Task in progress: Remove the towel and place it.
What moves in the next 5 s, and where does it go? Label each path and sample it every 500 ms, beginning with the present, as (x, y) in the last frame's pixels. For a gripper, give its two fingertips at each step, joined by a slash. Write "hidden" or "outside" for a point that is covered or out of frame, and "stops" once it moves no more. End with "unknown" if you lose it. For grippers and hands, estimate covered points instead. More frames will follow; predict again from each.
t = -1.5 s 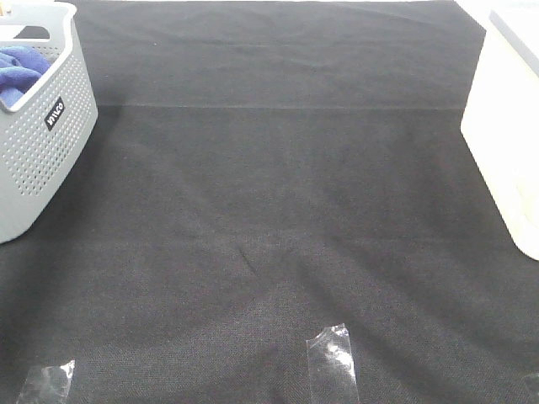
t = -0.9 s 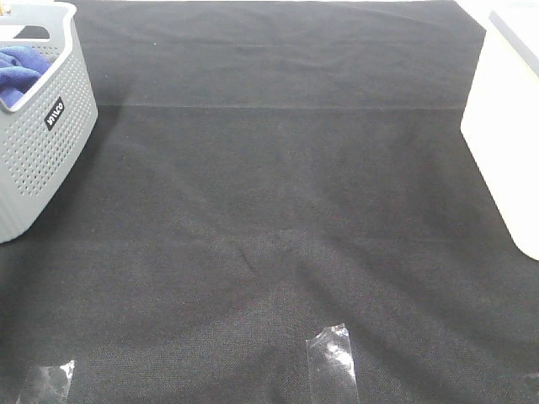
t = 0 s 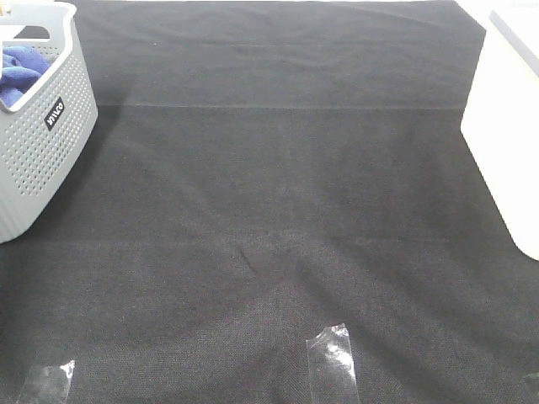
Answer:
blue towel: (17, 74) (17, 74) (17, 73) (17, 73) (16, 69) (24, 61) (68, 48) (97, 56) (126, 64) (120, 66) (130, 75)
right gripper: outside outside outside outside outside outside (505, 169)/(505, 194) (403, 109)/(399, 142) (300, 49)/(292, 91) (227, 63)/(196, 126) (222, 91)/(203, 134)

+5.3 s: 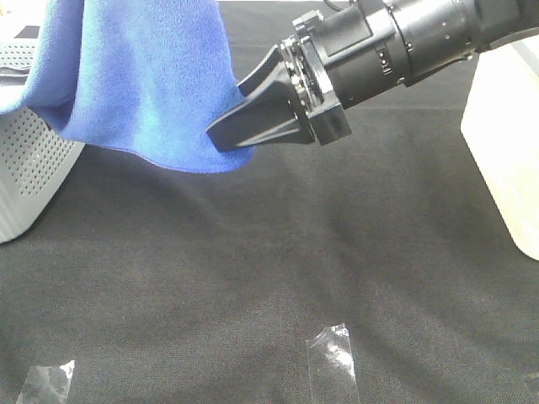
blue towel: (136, 81) (134, 81) (152, 62) (173, 71) (236, 81) (293, 86) (275, 82) (247, 80) (258, 76) (262, 64) (268, 59)
right gripper: (221, 106)/(210, 136) (218, 120)/(215, 125) (278, 79)/(276, 86) outside outside outside outside outside outside outside outside

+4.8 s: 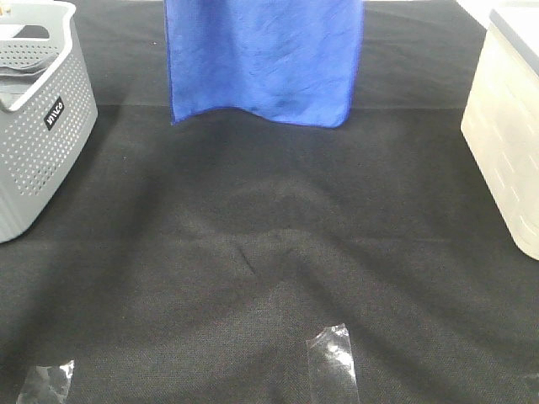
blue towel: (264, 57) (274, 63) (282, 69) (272, 78) (261, 88) (261, 136) (268, 218) (269, 278) (270, 297) (272, 292) (273, 291)

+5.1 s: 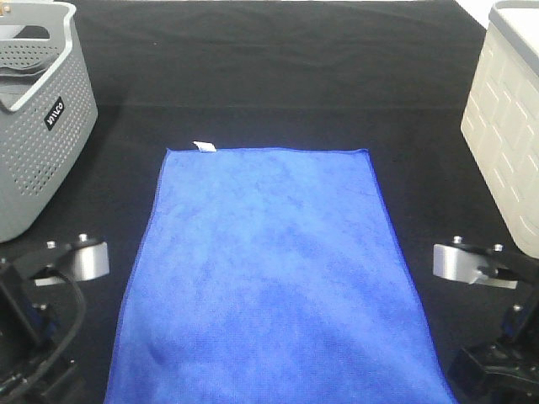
left gripper: outside outside outside (179, 373)/(126, 347) (172, 230)/(116, 219) (170, 155)/(117, 154) (173, 145)/(123, 147) (174, 161)/(126, 164) (174, 166)/(125, 168) (189, 166)/(141, 168) (218, 168)/(177, 167)
right gripper: outside outside outside (406, 254)/(468, 256) (423, 174)/(484, 181) (397, 127)/(452, 132) (373, 137)/(423, 139) (365, 163)/(413, 164) (364, 167)/(411, 167) (351, 166)/(398, 166) (326, 165)/(365, 163)

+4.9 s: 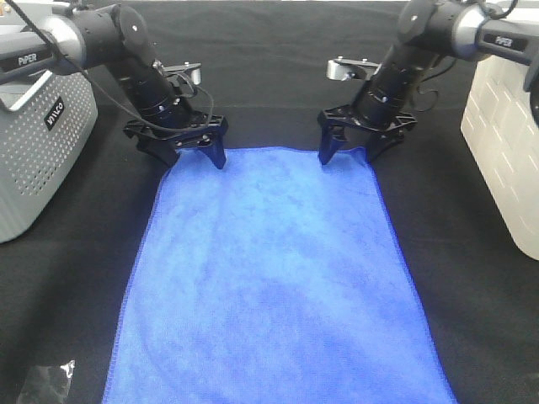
blue towel: (273, 291) (273, 292) (274, 292) (275, 282) (277, 266) (275, 255) (274, 250) (273, 258) (273, 263) (272, 267) (272, 268)
left gripper: (221, 167)/(173, 166) (211, 171)/(190, 169) (205, 173)/(200, 172) (203, 150)/(198, 148) (201, 118)/(196, 117) (202, 97)/(196, 97) (203, 90)/(197, 90) (206, 104)/(200, 104) (207, 113)/(201, 113) (204, 109)/(187, 106) (192, 92)/(148, 84)
right gripper: (323, 164)/(370, 162) (333, 168)/(353, 166) (342, 170)/(347, 168) (348, 140)/(353, 138) (351, 99)/(356, 98) (349, 73)/(355, 71) (347, 65)/(353, 64) (344, 85)/(350, 84) (340, 98)/(346, 98) (335, 99)/(351, 96) (344, 78)/(387, 70)

